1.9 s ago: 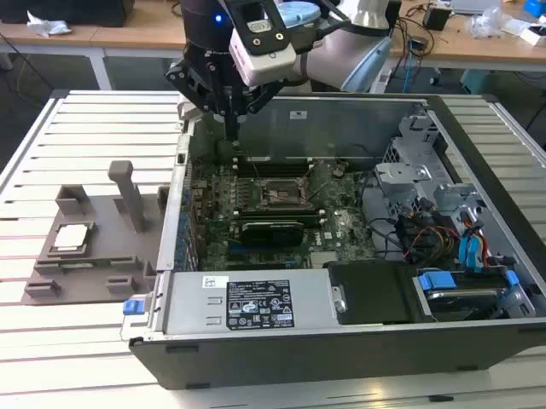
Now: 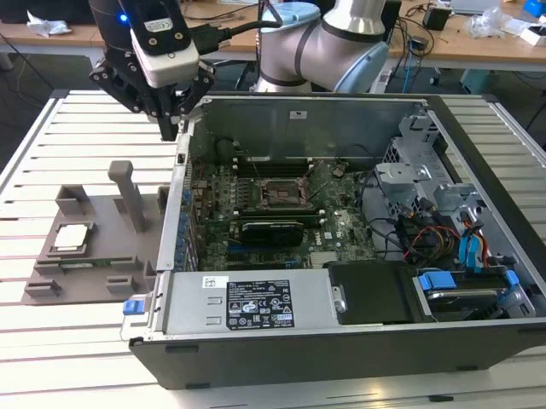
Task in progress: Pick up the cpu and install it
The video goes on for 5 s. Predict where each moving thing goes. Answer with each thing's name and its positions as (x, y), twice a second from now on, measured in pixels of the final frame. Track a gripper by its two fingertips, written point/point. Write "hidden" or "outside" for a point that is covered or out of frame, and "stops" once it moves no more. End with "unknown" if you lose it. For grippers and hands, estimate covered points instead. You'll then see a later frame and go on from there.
gripper: (170, 139)/(170, 139) (161, 139)/(161, 139) (151, 139)/(151, 139) (138, 140)/(138, 140) (130, 140)/(130, 140) (122, 140)/(121, 140) (113, 140)/(112, 140) (104, 141)/(104, 141) (96, 141)/(96, 141) (85, 141)/(84, 141) (69, 142)/(68, 142)

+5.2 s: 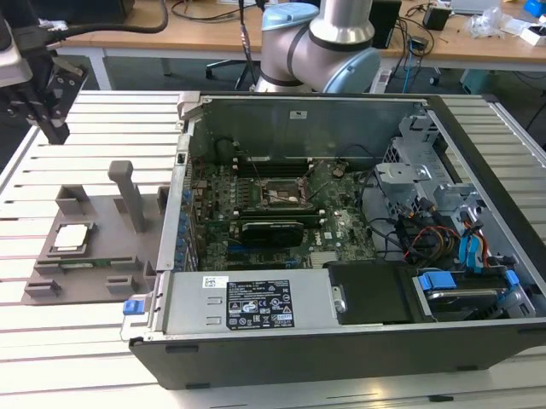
gripper: (62, 142)/(62, 142) (51, 142)/(51, 142) (43, 142)/(43, 142) (32, 143)/(31, 142) (23, 143)/(22, 143) (13, 143)/(12, 143) (7, 143)/(6, 143) (5, 143)/(4, 143) (5, 143)/(4, 143) (5, 144)/(4, 143) (11, 144)/outside

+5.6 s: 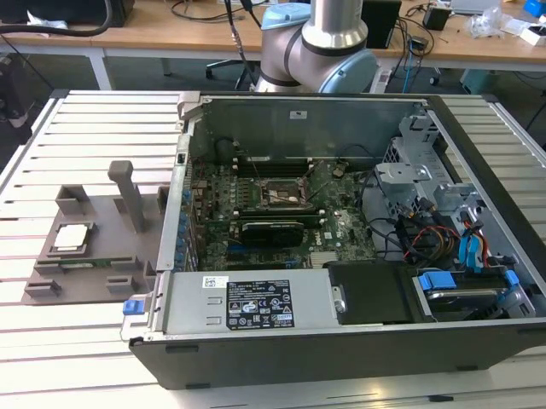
gripper: (24, 142)/outside (27, 143)/outside (32, 151)/outside (36, 157)/outside (39, 161)/outside (41, 165)/outside (44, 169)/(0, 168) (46, 173)/(3, 172) (47, 178)/(3, 178) (49, 181)/(6, 181) (53, 184)/(9, 185)

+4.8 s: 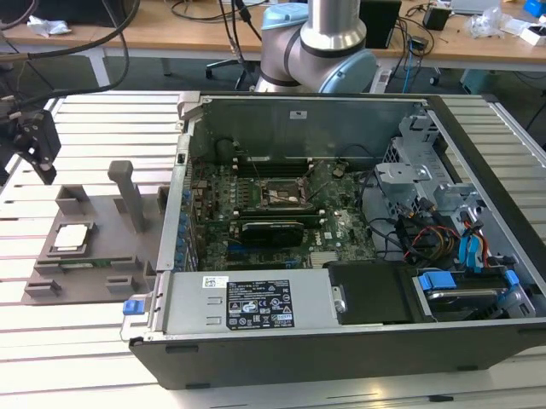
gripper: (51, 183)/(8, 184) (55, 186)/(12, 187) (58, 188)/(15, 189) (60, 190)/(18, 191) (63, 192)/(21, 194) (66, 195)/(25, 196) (69, 197)/(27, 198) (71, 199)/(30, 200) (74, 201)/(33, 202) (78, 204)/(38, 205) (81, 207)/(41, 208)

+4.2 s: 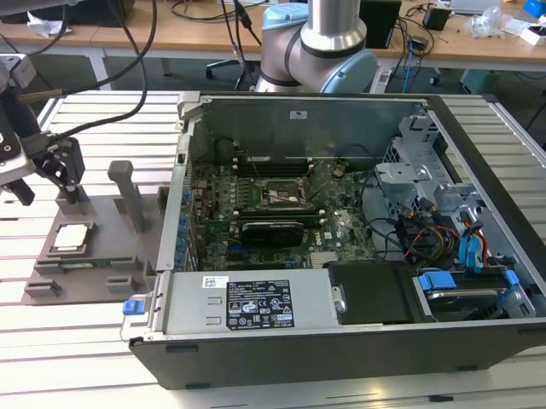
gripper: (75, 202)/(34, 203) (79, 205)/(39, 206) (82, 208)/(43, 210) (85, 213)/(46, 214) (87, 217)/(48, 219) (87, 222)/(49, 224) (89, 226)/(51, 227) (91, 229)/(54, 231) (92, 233)/(56, 235) (90, 236)/(54, 237) (91, 237)/(55, 239)

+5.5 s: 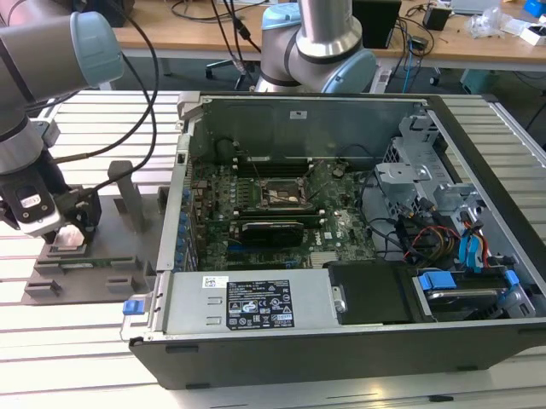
white square CPU: (71, 236) (71, 236) (71, 236) (71, 236) (71, 236) (71, 236) (71, 236) (68, 232) (64, 228) (61, 225) (59, 221)
gripper: (91, 239)/(55, 240) (91, 239)/(55, 241) (89, 240)/(58, 241) (88, 240)/(59, 242) (88, 240)/(59, 242) (88, 240)/(59, 242) (88, 240)/(59, 242) (85, 236)/(56, 237) (83, 233)/(54, 234) (80, 228)/(50, 230) (79, 225)/(48, 227)

